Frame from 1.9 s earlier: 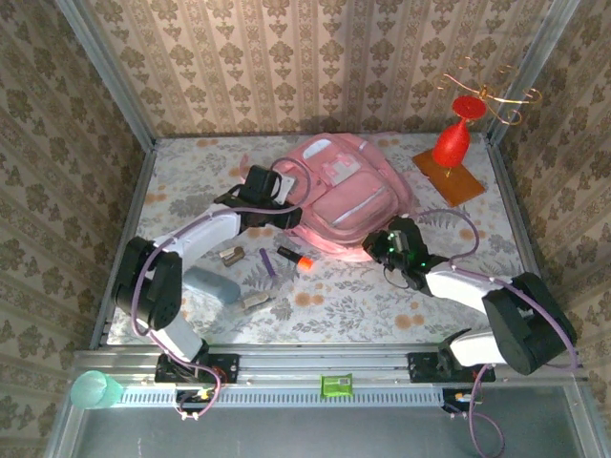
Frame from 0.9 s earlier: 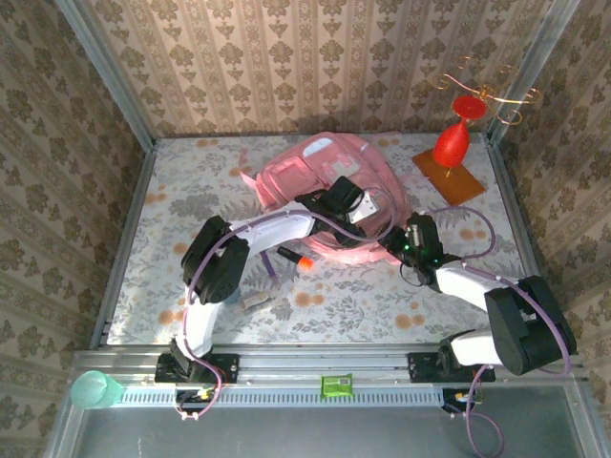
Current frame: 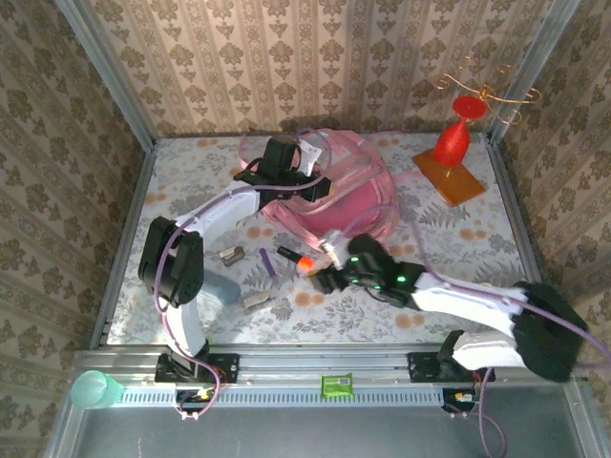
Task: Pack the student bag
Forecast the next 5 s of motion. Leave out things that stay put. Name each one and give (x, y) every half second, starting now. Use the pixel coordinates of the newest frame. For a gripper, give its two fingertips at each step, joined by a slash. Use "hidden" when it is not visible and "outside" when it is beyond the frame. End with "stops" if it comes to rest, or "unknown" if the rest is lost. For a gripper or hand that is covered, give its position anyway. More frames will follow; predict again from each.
light blue pencil case: (211, 284) (210, 284) (211, 282) (211, 282) (211, 282) (211, 281) (211, 281) (212, 281) (235, 272) (274, 255) (313, 239)
small white eraser: (256, 302) (256, 302) hidden hidden hidden hidden (334, 202) stops
robot's left gripper: (331, 185)/(332, 185) (333, 187)/(333, 187) (333, 188)/(333, 188) (332, 187)/(332, 187) (333, 165)/(334, 165) (340, 150)/(341, 150) (337, 152)/(338, 152) (337, 156)/(337, 156) stops
robot's right gripper: (311, 273)/(329, 255) (251, 313)/(254, 285) (255, 311)/(255, 297) (294, 304)/(297, 292) (347, 211)/(358, 207) (325, 195)/(342, 194) (326, 218)/(345, 211) (239, 293)/(250, 265) (227, 296)/(235, 271) (217, 297)/(222, 280) (295, 276)/(306, 261)

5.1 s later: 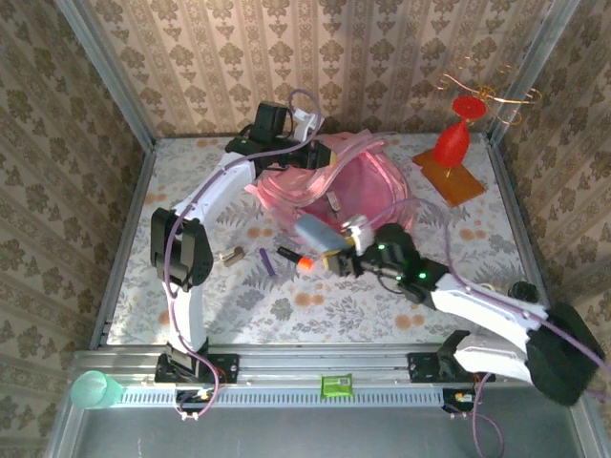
light blue pencil case: (321, 236) (333, 217) (345, 198) hidden hidden hidden hidden hidden hidden hidden hidden
robot's left gripper: (334, 157)/(335, 157) (337, 159)/(337, 159) (337, 165)/(337, 165) (344, 184)/(345, 184) (275, 200)/(293, 198) (283, 205)/(295, 200) (293, 202)/(296, 200) (300, 208)/(300, 207) (306, 211)/(306, 211) stops
robot's right gripper: (324, 256)/(338, 244) (350, 205)/(367, 204) (344, 208)/(366, 207) (390, 220)/(415, 224) (357, 233)/(377, 232) (346, 235)/(365, 234) (364, 227)/(385, 226) (341, 221)/(360, 219) (301, 242)/(309, 244) (299, 231)/(305, 234) (304, 225)/(309, 228)

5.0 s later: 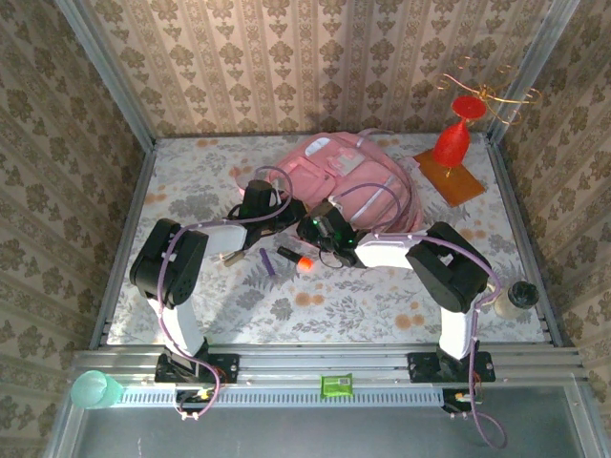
pink backpack: (347, 189) (347, 188) (346, 191) (344, 192) (339, 192) (333, 191) stops
robot's left gripper: (307, 208)/(307, 208) (307, 207)/(307, 207) (300, 206)/(300, 205) (300, 207)/(300, 207) (300, 207)/(300, 207) (282, 201)/(282, 201) (283, 202)/(283, 202) stops
robot's right gripper: (304, 225)/(309, 228) (307, 224)/(308, 225) (328, 235)/(329, 235) (355, 236)/(356, 236) (360, 239)/(361, 239) (379, 249)/(380, 249) (315, 245)/(325, 243) (317, 249)/(328, 247) (321, 252)/(328, 251) (322, 252)/(330, 252) (336, 248)/(338, 248)

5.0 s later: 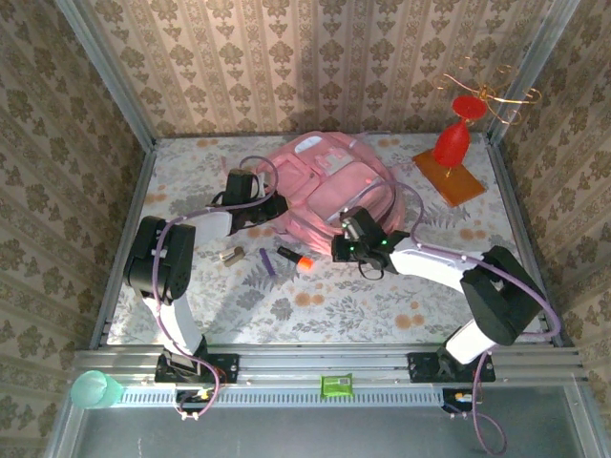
robot's left gripper: (287, 204)/(287, 204) (287, 204)/(287, 204) (285, 202)/(288, 201) (302, 192)/(318, 204) (340, 213)/(346, 236) (345, 227)/(345, 227) (339, 229)/(339, 230) (337, 228)/(338, 230) (336, 228)/(337, 230) (336, 227)/(336, 229) (329, 228)/(330, 230)
robot's right gripper: (337, 248)/(339, 248) (358, 247)/(360, 247) (369, 237)/(371, 237) (363, 237)/(365, 237) (361, 236)/(362, 236) (370, 236)/(371, 236) (381, 231)/(381, 231) (376, 233)/(376, 233) (371, 234)/(375, 234) (375, 235)/(376, 235) (388, 232)/(389, 232)

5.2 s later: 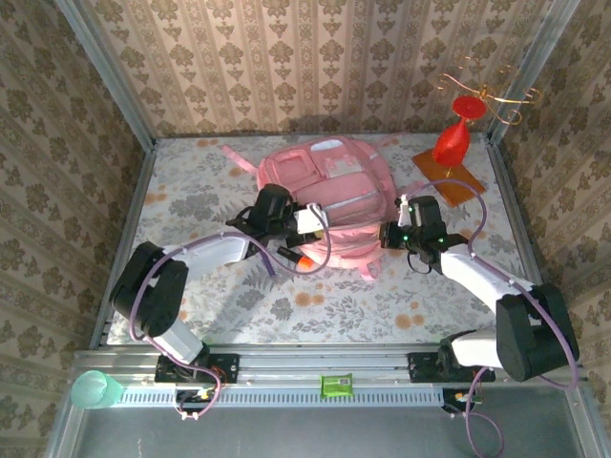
orange and black highlighter: (295, 258) (287, 261) (285, 263) (281, 264) stops
robot's left gripper: (317, 215)/(321, 229) (341, 215)/(346, 240) (349, 231)/(349, 232) (342, 229)/(342, 230) (333, 227)/(333, 227) (331, 226)/(331, 226) stops
robot's right gripper: (382, 231)/(383, 231) (362, 239)/(363, 239) (362, 242)/(363, 242) (378, 229)/(379, 229) (388, 223)/(388, 223) (356, 232)/(371, 226) (351, 228)/(364, 219) (349, 229)/(357, 225) (353, 234)/(360, 230) (351, 231)/(356, 229) (357, 229)/(357, 229)

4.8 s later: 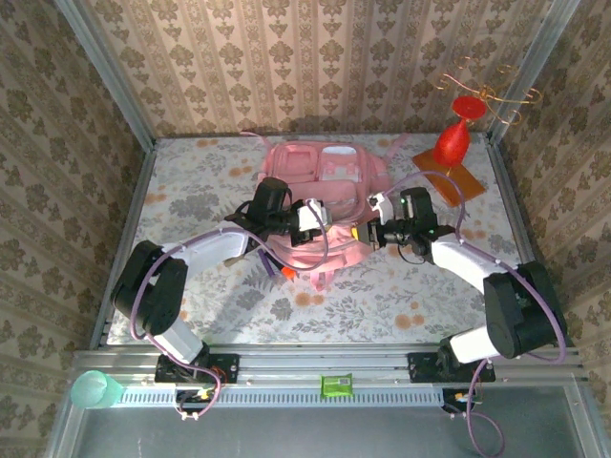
pink backpack: (324, 203) (325, 205) (326, 205) (327, 205) (339, 191) (346, 194) stops
robot's left gripper: (330, 224)/(330, 224) (328, 224)/(328, 224) (327, 225)/(327, 225) (322, 221)/(322, 221) (308, 189)/(308, 189) (268, 174)/(268, 174) (279, 176)/(295, 181) (303, 189)/(318, 190) (279, 196)/(297, 193) (290, 202)/(306, 199) (299, 201)/(299, 201)
robot's right gripper: (355, 231)/(356, 230) (372, 223)/(372, 223) (381, 212)/(382, 212) (380, 207)/(381, 207) (380, 211)/(380, 212) (370, 227)/(371, 227) (371, 213)/(389, 215) (381, 207)/(394, 211) (361, 225)/(378, 227) (347, 237)/(357, 238) (350, 231)/(363, 232)

